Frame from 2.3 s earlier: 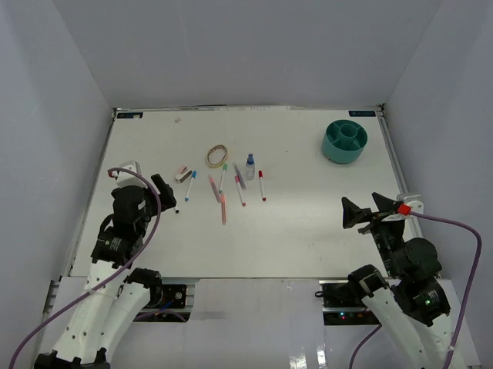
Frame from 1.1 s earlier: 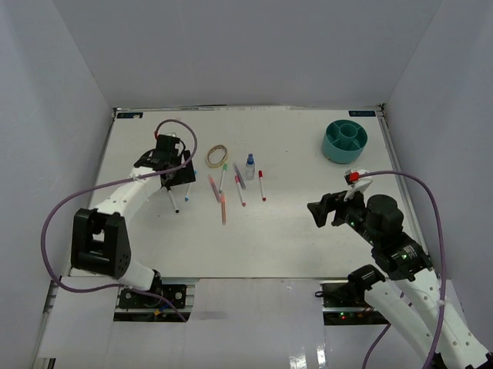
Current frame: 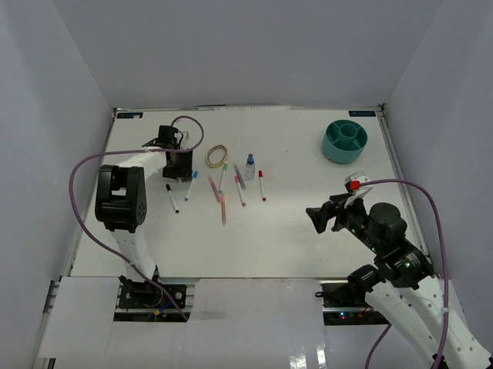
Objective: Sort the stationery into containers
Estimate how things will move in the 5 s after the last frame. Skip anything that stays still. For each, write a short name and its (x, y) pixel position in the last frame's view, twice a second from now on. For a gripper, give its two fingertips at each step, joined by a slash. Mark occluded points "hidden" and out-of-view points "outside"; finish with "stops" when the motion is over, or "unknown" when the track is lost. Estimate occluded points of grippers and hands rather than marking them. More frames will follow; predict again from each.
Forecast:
small pink stapler: (183, 174) (185, 173) (213, 159) (227, 165) (230, 174) (230, 177) (230, 178) (231, 177) (241, 170) (317, 135) (366, 133)
robot's left gripper: (177, 177)/(191, 177) (182, 177)/(190, 177) (197, 163)/(206, 165) (221, 169)/(230, 173) (223, 180)/(231, 185) (225, 179)/(233, 185) (225, 180)/(233, 185) (225, 179)/(233, 185) (219, 176)/(238, 188) (192, 178)/(216, 182) (165, 183)/(189, 178)
robot's right gripper: (306, 209)/(328, 197) (307, 208)/(329, 197) (300, 206)/(320, 195) (271, 181)/(289, 173) (239, 164)/(255, 160) (229, 169)/(243, 167) (225, 172)/(236, 171) (225, 174)/(231, 174) (230, 170)/(235, 169) (308, 130)/(316, 131) (368, 128)/(376, 130)

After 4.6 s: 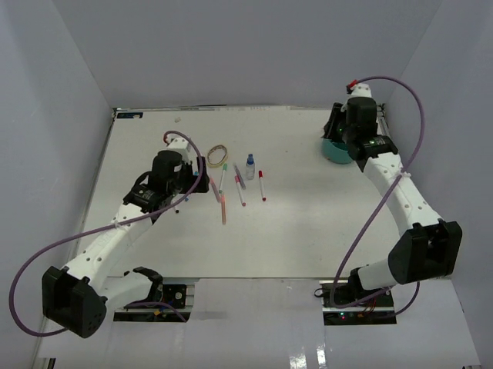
small pink stapler: (327, 131) (366, 132) (364, 128) hidden (357, 139) (357, 139) (357, 139) (357, 139) (357, 139) hidden hidden
black-capped marker: (172, 198) (172, 198) (172, 198) (172, 198) (172, 198) (172, 198) (172, 198) (172, 198) (171, 198) (182, 192) (203, 181)
robot's left gripper: (184, 178)/(209, 179) (164, 183)/(188, 178) (163, 185)/(187, 180) (163, 185)/(187, 180) (163, 185)/(187, 180) (163, 187)/(187, 182) (163, 200)/(186, 192) (164, 212)/(180, 206) (172, 205)/(173, 204) (182, 176)/(183, 176) (223, 178)/(225, 179)
robot's right gripper: (325, 127)/(333, 128) (368, 127)/(376, 129) (366, 122)/(374, 123) (361, 130)/(369, 130) (356, 134)/(372, 135) (366, 119)/(390, 121) (336, 152)/(361, 154) (322, 160)/(345, 160) (321, 160)/(345, 160) (284, 169)/(302, 160) (235, 166)/(249, 156)

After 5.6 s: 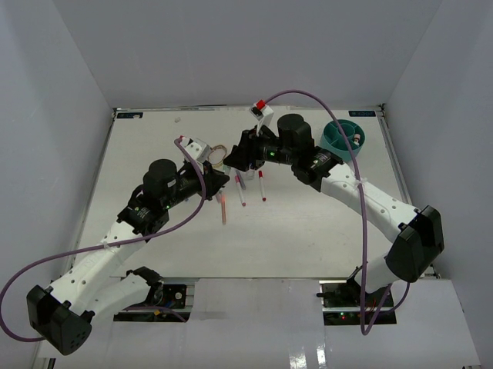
black-capped marker: (226, 170) (231, 167) (300, 131) hidden hidden hidden hidden (336, 127) stops
robot's left gripper: (228, 175)/(229, 177) (220, 169)/(238, 181) (182, 173)/(206, 172) (164, 177)/(187, 171) (164, 178)/(188, 172) (164, 178)/(188, 172) (164, 178)/(188, 172) (166, 184)/(189, 177) (177, 192)/(199, 187) (183, 191)/(202, 190) (189, 192)/(199, 192)
robot's right gripper: (223, 160)/(231, 156) (226, 156)/(228, 155) (315, 114)/(318, 114) (342, 99)/(346, 99) (343, 98)/(346, 98) (342, 111)/(345, 111) (336, 114)/(350, 113) (338, 107)/(366, 107) (321, 163)/(344, 164) (314, 167)/(337, 165) (314, 169)/(338, 167)

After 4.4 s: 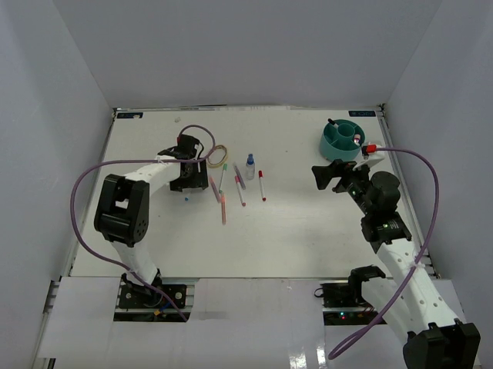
blue-capped marker: (191, 186) (192, 185) (194, 185) (198, 184) (216, 175) (232, 167) (234, 168) (248, 158) (296, 122) hidden hidden
robot's left gripper: (183, 190)/(203, 188) (188, 192)/(199, 192) (194, 191)/(198, 191) (197, 193)/(199, 193) (221, 178)/(224, 178) (231, 174)/(233, 175) (233, 176)/(235, 178) (224, 171)/(240, 182) (194, 176)/(218, 178) (177, 182)/(201, 180) (177, 183)/(201, 181)
robot's right gripper: (314, 166)/(337, 164) (314, 169)/(337, 167) (314, 169)/(337, 167) (305, 175)/(326, 169) (267, 171)/(282, 158) (236, 164)/(249, 155) (228, 158)/(234, 155) (230, 157)/(232, 156) (302, 104)/(305, 104) (334, 90)/(338, 90) (337, 99)/(341, 98)

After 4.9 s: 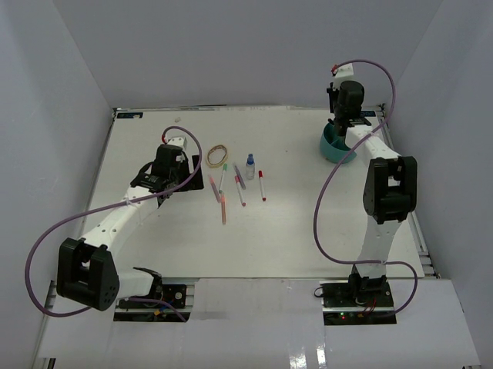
green-capped marker: (223, 178) (223, 178) (223, 178) (223, 178) hidden (223, 178) (223, 178) (223, 178) (225, 177) (226, 169) (228, 155)
robot's left gripper: (177, 183)/(201, 181) (177, 183)/(201, 181) (177, 183)/(201, 182) (183, 187)/(206, 182) (210, 185)/(232, 184) (219, 174)/(234, 175) (217, 177)/(228, 178) (221, 178)/(228, 178) (223, 178)/(226, 178) (226, 169)/(229, 170) (229, 153)/(232, 153)
robot's right gripper: (337, 97)/(340, 96) (336, 109)/(346, 107) (330, 113)/(354, 111) (336, 127)/(364, 127) (316, 169)/(340, 167) (315, 170)/(339, 169) (316, 170)/(339, 169) (316, 170)/(340, 169) (316, 170)/(340, 169) (314, 171)/(338, 169) (292, 165)/(311, 159)

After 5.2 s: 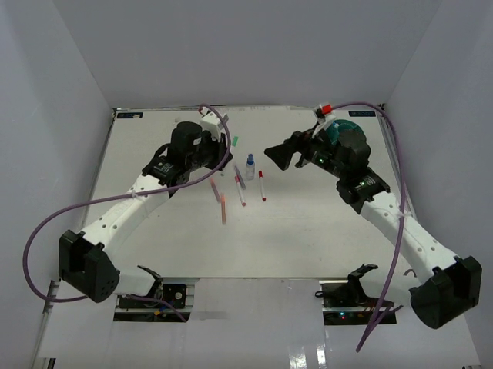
green-capped marker: (229, 155) (226, 162) (226, 162) (226, 161) (262, 131) hidden hidden hidden hidden hidden hidden
robot's left gripper: (230, 155)/(232, 156) (227, 161)/(229, 162) (227, 162)/(229, 163) (224, 160)/(229, 163) (208, 156)/(231, 165) (189, 164)/(213, 164) stops
robot's right gripper: (266, 150)/(284, 141) (232, 141)/(248, 134) (221, 152)/(233, 146) (223, 149)/(224, 149) (262, 119)/(264, 118) (341, 92)/(344, 91) (339, 96)/(342, 96) (339, 104)/(342, 104) (339, 111)/(344, 110) (331, 115)/(347, 113) (324, 104)/(348, 102)

